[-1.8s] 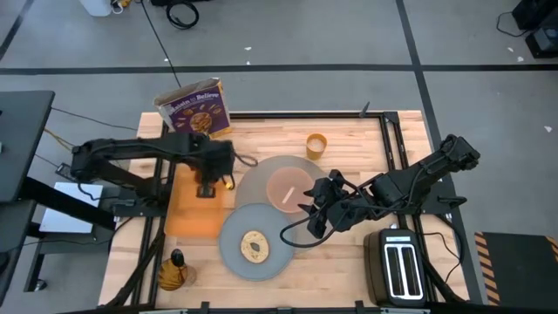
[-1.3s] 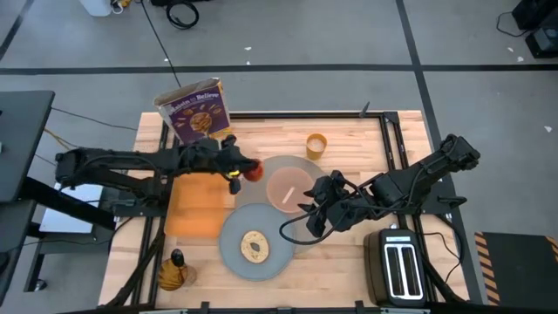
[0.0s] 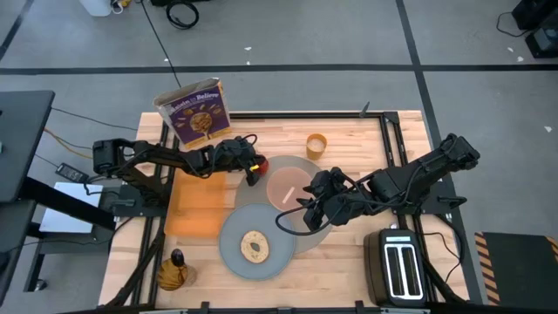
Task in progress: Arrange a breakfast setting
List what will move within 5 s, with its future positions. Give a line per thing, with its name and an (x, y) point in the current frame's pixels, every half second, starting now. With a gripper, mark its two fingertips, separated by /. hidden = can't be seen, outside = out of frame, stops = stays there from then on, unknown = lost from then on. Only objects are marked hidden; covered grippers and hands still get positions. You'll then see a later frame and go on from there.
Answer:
robot's left gripper: (265, 158)/(265, 159) (262, 158)/(263, 159) (259, 158)/(262, 163) (259, 159)/(261, 166) (226, 224)/(224, 233) (182, 244)/(177, 254) (178, 233)/(174, 244) (182, 244)/(177, 256) (180, 254)/(175, 265) (178, 258)/(175, 263) (177, 263)/(175, 267)
robot's right gripper: (297, 199)/(303, 190) (297, 200)/(303, 190) (297, 200)/(303, 190) (297, 201)/(303, 191) (295, 201)/(300, 191) (293, 210)/(298, 199) (296, 217)/(301, 206) stops

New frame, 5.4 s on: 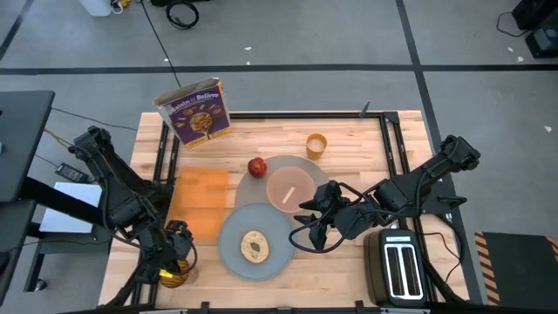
metal spoon: (179, 265) (179, 265) (179, 265) hidden hidden (171, 247) hidden (232, 245) (254, 233) stops
amber ribbed cup: (177, 273) (177, 273) (178, 271) (180, 260) (180, 255) stops
robot's left gripper: (176, 265)/(174, 268) (175, 266)/(173, 269) (174, 267)/(172, 269) (173, 267)/(173, 268) (172, 266)/(171, 267) (159, 249)/(158, 250) (155, 242)/(154, 243) (207, 249)/(206, 250) (236, 238)/(235, 239) (242, 233)/(241, 234) (242, 232)/(241, 233)
robot's right gripper: (294, 217)/(300, 206) (294, 217)/(299, 207) (294, 217)/(299, 206) (294, 217)/(299, 206) (294, 217)/(299, 206) (294, 217)/(299, 206) (282, 219)/(285, 208) (261, 229)/(261, 216) (259, 246)/(259, 232) (258, 236)/(257, 224) (257, 229)/(257, 225)

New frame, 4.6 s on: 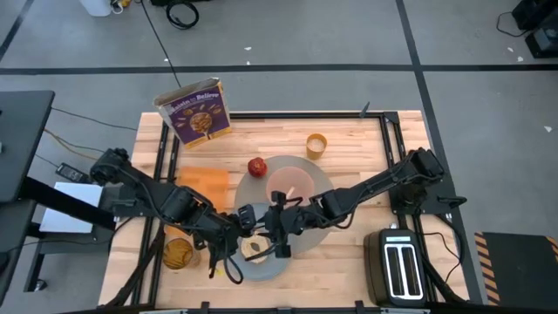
metal spoon: (256, 230) (256, 230) (293, 220) (333, 213) (336, 205) (330, 197) stops
robot's left gripper: (242, 233)/(241, 234) (241, 232)/(240, 232) (245, 214)/(238, 218) (220, 189)/(217, 201) (211, 183)/(209, 196) (210, 183)/(208, 195) (210, 183)/(208, 195) (210, 183)/(208, 195) (209, 186)/(207, 199) (193, 142)/(196, 152) (194, 103)/(202, 115)
robot's right gripper: (257, 234)/(257, 223) (257, 229)/(257, 227) (270, 221)/(270, 220) (337, 203)/(338, 202) (330, 203)/(331, 203) (328, 200)/(329, 200) (324, 195)/(326, 196) (324, 195)/(326, 195) (324, 194)/(329, 194) (322, 181)/(327, 179) (320, 168)/(325, 163)

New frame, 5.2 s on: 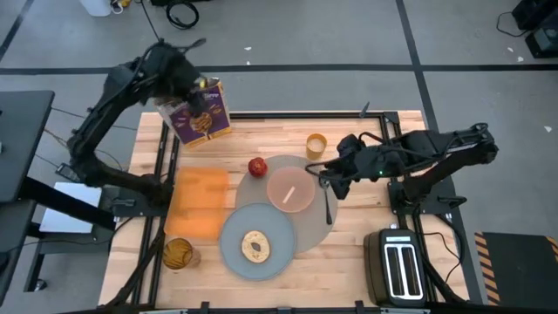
purple cereal box: (195, 113) (195, 113) (196, 114) (198, 111) (210, 106) (224, 113) (234, 120) (239, 126) (244, 132) (262, 142) (300, 157)
robot's left gripper: (195, 88)/(204, 98) (202, 84)/(210, 94) (208, 100)/(211, 104) (202, 93)/(202, 93) (197, 95)/(197, 95) (203, 104)/(203, 104) (206, 107)/(206, 107) (223, 101)/(223, 101) (225, 97)/(224, 102) (179, 108)/(173, 121) (188, 115)/(183, 125)
robot's right gripper: (320, 173)/(325, 167) (323, 188)/(327, 182) (316, 182)/(319, 174) (308, 146)/(311, 137) (291, 142)/(297, 126) (286, 149)/(286, 131) (285, 140)/(284, 120) (290, 133)/(287, 118) (288, 132)/(286, 122) (305, 146)/(302, 136) (339, 155)/(336, 147)

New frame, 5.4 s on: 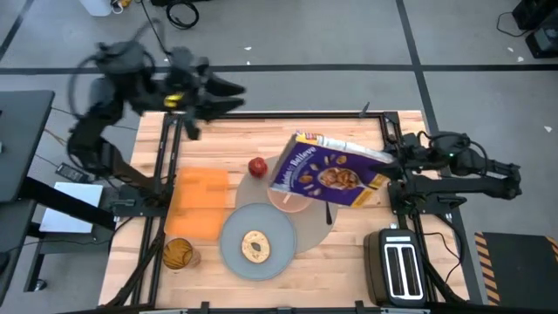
purple cereal box: (330, 169) (346, 176) (338, 174) (326, 172) (321, 171) (316, 170) (312, 171) (315, 178) (324, 176) stops
robot's left gripper: (244, 90)/(243, 101) (283, 105)/(284, 115) (276, 113)/(277, 123) (258, 130)/(260, 140) (250, 127)/(253, 136) (247, 123)/(251, 133) stops
robot's right gripper: (366, 167)/(363, 159) (378, 171)/(376, 163) (365, 167)/(364, 158) (352, 166)/(351, 156) (345, 165)/(343, 154) (337, 165)/(334, 154) (334, 168)/(329, 157) (337, 175)/(331, 165) (345, 179)/(337, 171) (346, 182)/(338, 176) (349, 186)/(341, 181)

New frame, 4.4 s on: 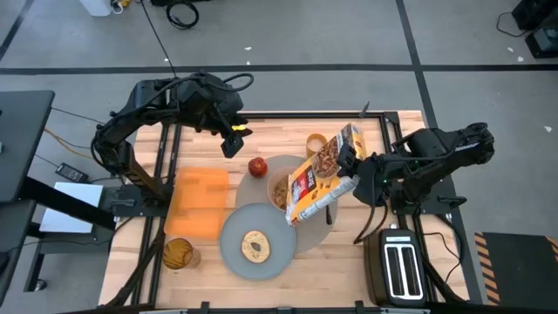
purple cereal box: (325, 175) (326, 177) (327, 177) (328, 179) (327, 181) (331, 171) (342, 160) (352, 156) (352, 114) (308, 96) (291, 97)
robot's left gripper: (247, 124)/(251, 133) (247, 124)/(251, 133) (247, 124)/(251, 133) (248, 123)/(252, 132) (249, 123)/(253, 131) (258, 115)/(263, 124) (247, 92)/(248, 106) (268, 124)/(270, 133) (265, 132)/(265, 139) (280, 119)/(282, 139) (276, 109)/(275, 128)
robot's right gripper: (346, 181)/(338, 175) (349, 185)/(341, 180) (351, 186)/(342, 183) (351, 185)/(342, 183) (352, 192)/(343, 186) (356, 170)/(352, 158) (370, 158)/(368, 146) (380, 163)/(378, 153) (405, 132)/(402, 121) (353, 119)/(352, 108) (333, 123)/(332, 112)

